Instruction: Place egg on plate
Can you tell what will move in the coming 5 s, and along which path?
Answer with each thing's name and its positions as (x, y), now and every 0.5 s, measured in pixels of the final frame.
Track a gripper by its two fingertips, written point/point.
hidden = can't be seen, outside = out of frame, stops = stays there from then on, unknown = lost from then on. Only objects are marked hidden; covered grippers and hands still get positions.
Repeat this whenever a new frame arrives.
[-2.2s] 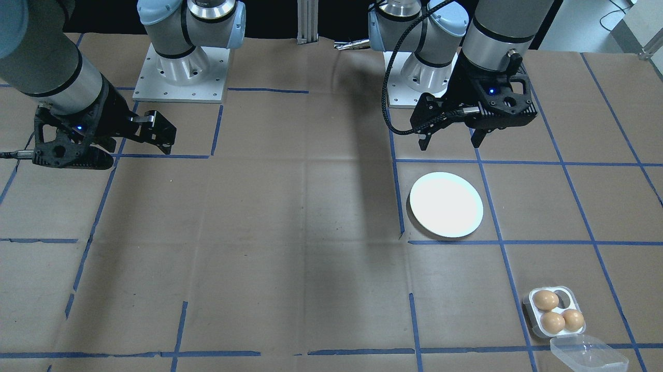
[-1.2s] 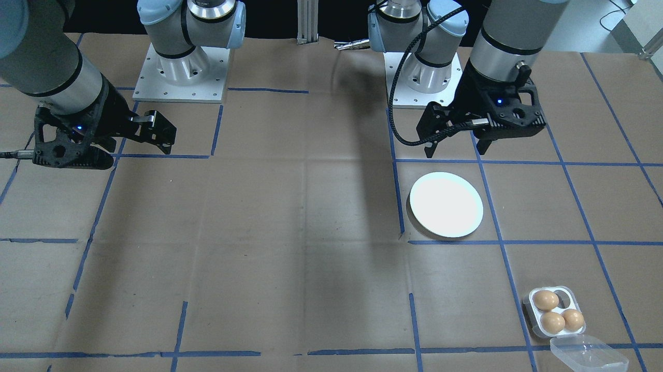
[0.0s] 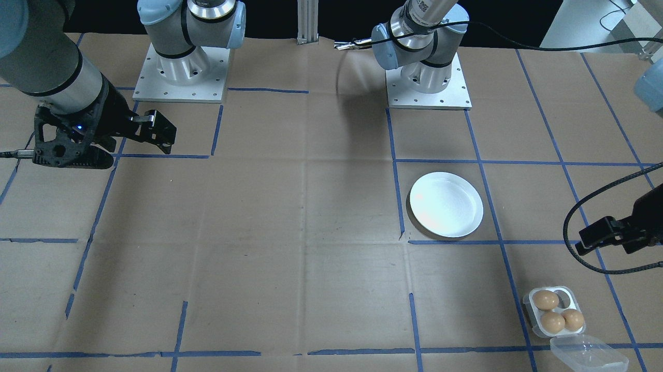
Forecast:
brown egg: (546, 301) (546, 301) (546, 301) (546, 301) (546, 301) (547, 302) (548, 296) (550, 283) (552, 271) (495, 235) (441, 201)
robot's left gripper: (625, 249)/(581, 250) (589, 278)/(549, 279) (575, 293)/(538, 294) (566, 296)/(537, 297) (561, 297)/(537, 298) (560, 298)/(536, 299) (548, 300)/(537, 300) (553, 299)/(542, 300) (556, 272)/(545, 273) (481, 224)/(470, 224) (455, 199)/(427, 200)

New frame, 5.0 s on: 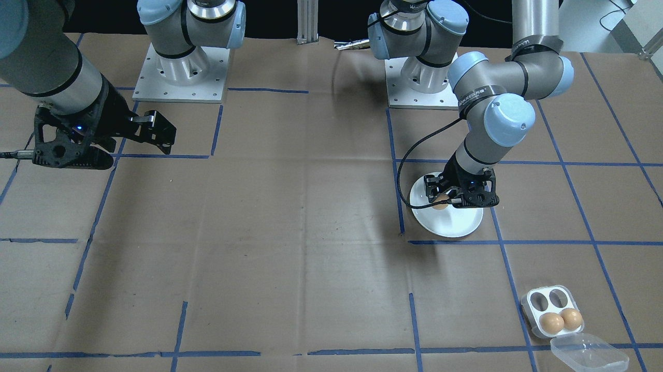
brown egg: (440, 200) (447, 215) (452, 226) stops
robot's left gripper: (454, 200)/(429, 201) (466, 198)/(431, 199) (497, 196)/(457, 198) (558, 219)/(513, 213) (600, 263)/(554, 242) (607, 311)/(570, 275) (597, 331)/(565, 295) (589, 330)/(560, 297) (581, 330)/(559, 305) (576, 325)/(562, 310) (584, 324)/(570, 309)

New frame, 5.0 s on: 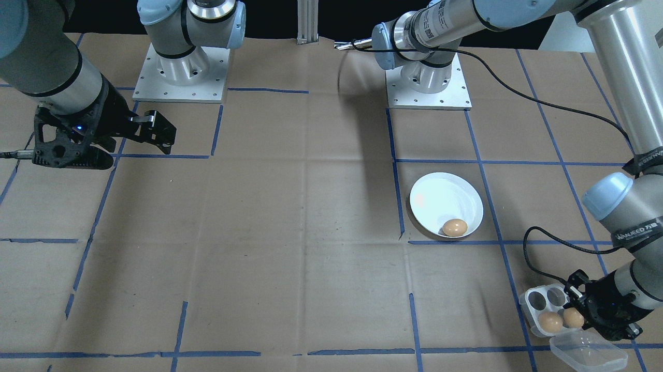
brown egg: (573, 318) (536, 276) (499, 234) (467, 203) (452, 207) (437, 211) (425, 214) stops
robot's left gripper: (583, 324)/(569, 309) (602, 301)/(585, 286) (546, 243)/(527, 236) (469, 198)/(454, 196) (464, 196)/(429, 194) (475, 203)/(438, 203) (505, 219)/(466, 224) (574, 259)/(535, 267) (587, 301)/(549, 308) (569, 310)/(533, 315) (570, 318)/(543, 323)

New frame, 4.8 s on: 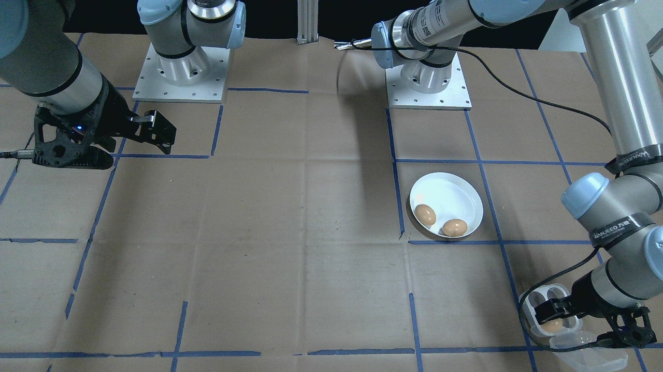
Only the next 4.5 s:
brown egg: (551, 322) (554, 322) (554, 320) (523, 276) (493, 231) (467, 209) (453, 204) (463, 208) (467, 204) (470, 199)
robot's left gripper: (573, 316)/(540, 321) (560, 321)/(547, 323) (558, 321)/(554, 322) (566, 292)/(561, 293) (500, 228)/(496, 229) (468, 199)/(443, 200) (476, 198)/(440, 199) (511, 196)/(470, 199) (505, 167)/(458, 173) (471, 143)/(422, 147)

